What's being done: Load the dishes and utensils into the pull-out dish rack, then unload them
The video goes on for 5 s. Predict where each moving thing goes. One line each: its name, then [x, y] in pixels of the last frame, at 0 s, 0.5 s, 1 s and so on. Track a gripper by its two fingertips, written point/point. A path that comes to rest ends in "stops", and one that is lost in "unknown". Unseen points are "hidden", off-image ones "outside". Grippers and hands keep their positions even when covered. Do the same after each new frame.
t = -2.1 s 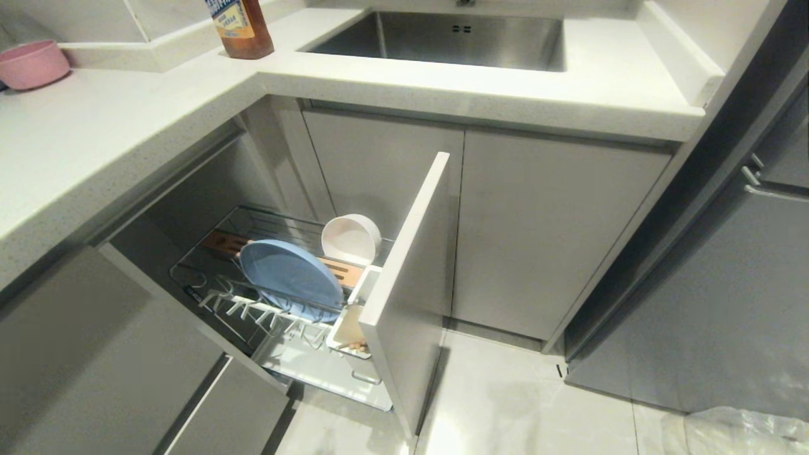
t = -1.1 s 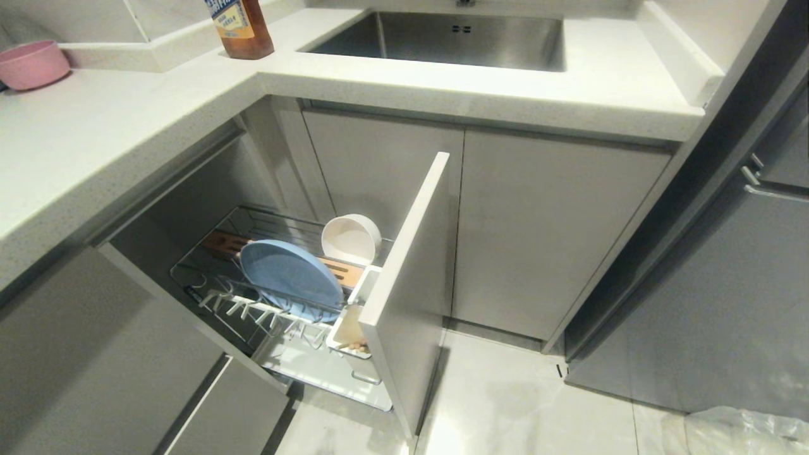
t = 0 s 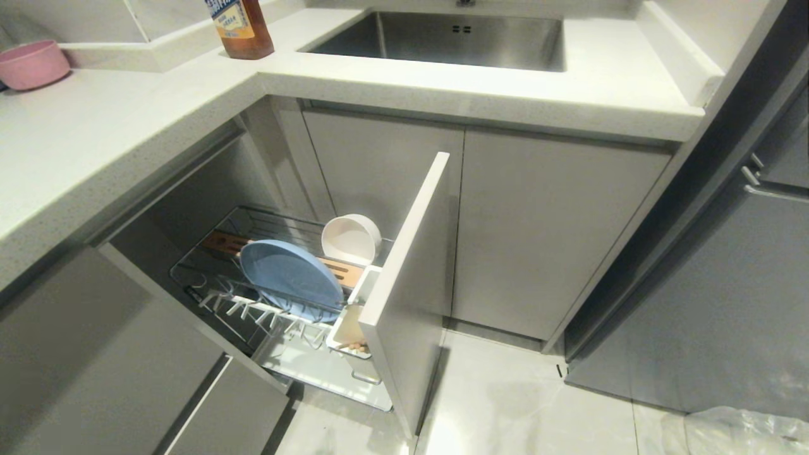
robot's left gripper: outside outside outside outside [247, 190]/[249, 189] [273, 224]/[274, 223] [265, 255]/[284, 247] [254, 269]/[304, 246] [255, 277]/[311, 249] [256, 283]/[314, 254] [279, 270]/[295, 263]

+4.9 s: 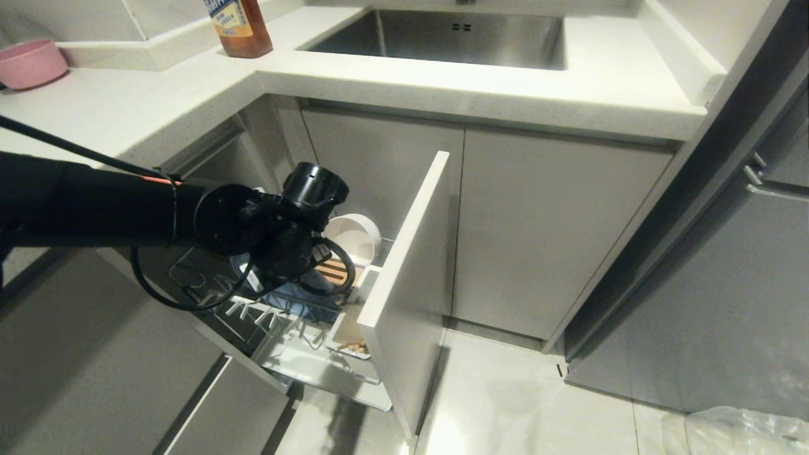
blue plate: [286, 284] [274, 277] [248, 247] [200, 189] [83, 98] [0, 61] hidden hidden hidden hidden hidden
robot's left gripper: [274, 274]/[299, 262] [280, 270]/[293, 264] [274, 244]/[283, 239] [253, 194]/[263, 189] [68, 71]/[78, 61] outside outside outside outside outside outside

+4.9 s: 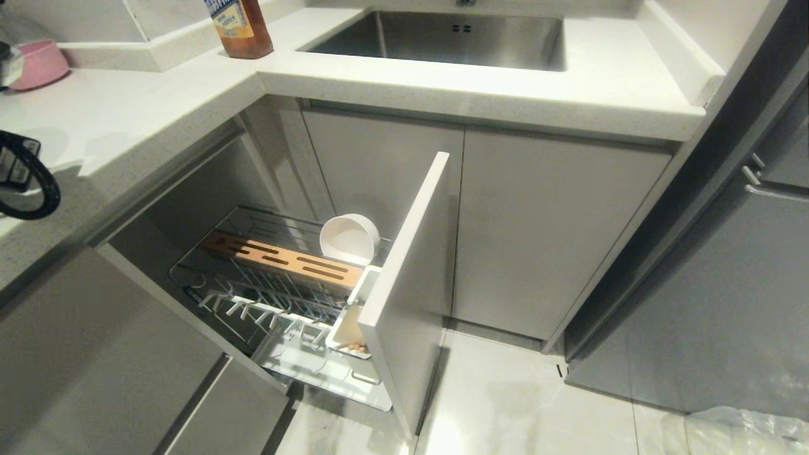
robot's left gripper: outside outside/[4, 173] outside/[10, 140] outside/[35, 117] [14, 103]/[33, 93] [144, 116]/[145, 115] [258, 185]/[259, 184] [303, 236]/[325, 222] [321, 238]/[360, 213] [332, 234]/[375, 206] [337, 235]/[380, 209]

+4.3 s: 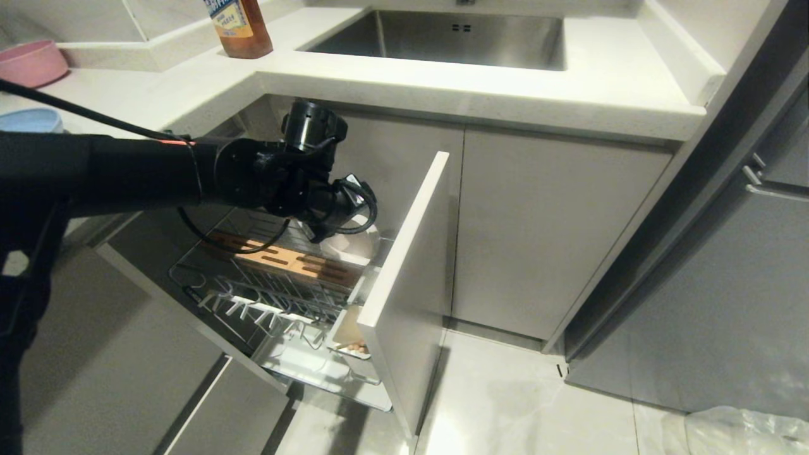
white bowl: [350, 240] [349, 241] [348, 241] [347, 241] [337, 236] [316, 214] [288, 172] hidden hidden hidden hidden
robot's left gripper: [330, 233]/[372, 205] [336, 233]/[378, 207] [339, 240]/[382, 214] [356, 230]/[366, 224] [359, 226]/[360, 225] [348, 199]/[349, 198] [332, 150]/[334, 149] [165, 22]/[167, 18] outside outside outside

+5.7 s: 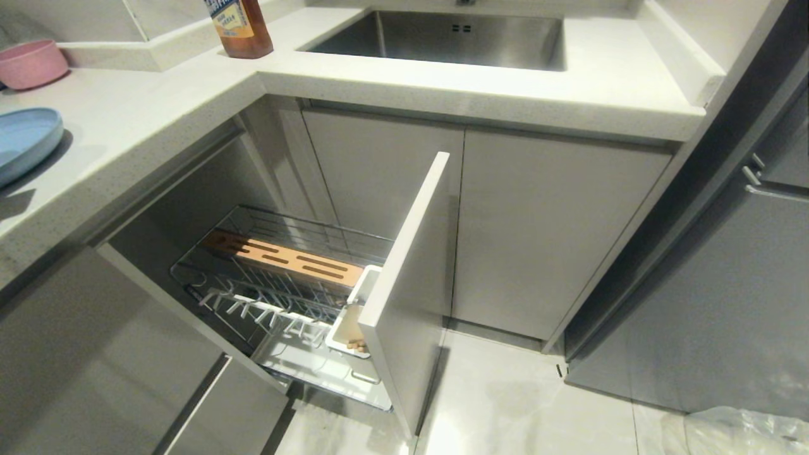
robot's left gripper: outside outside outside/[2, 136] outside outside [146, 73]/[147, 72] [287, 223]/[288, 223] [291, 281]/[292, 280] [295, 316]/[328, 291] [314, 318]/[356, 282] [324, 317]/[369, 278]

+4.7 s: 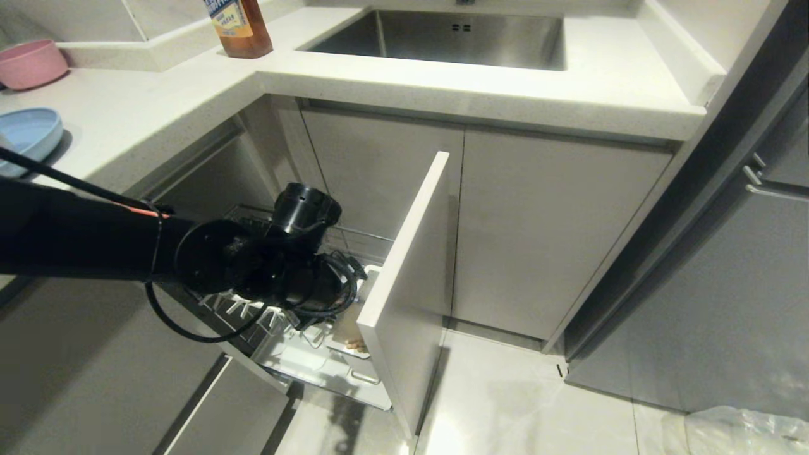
robot's left gripper: [319, 319]/[362, 281] [327, 317]/[373, 278] [332, 320]/[378, 281] stops

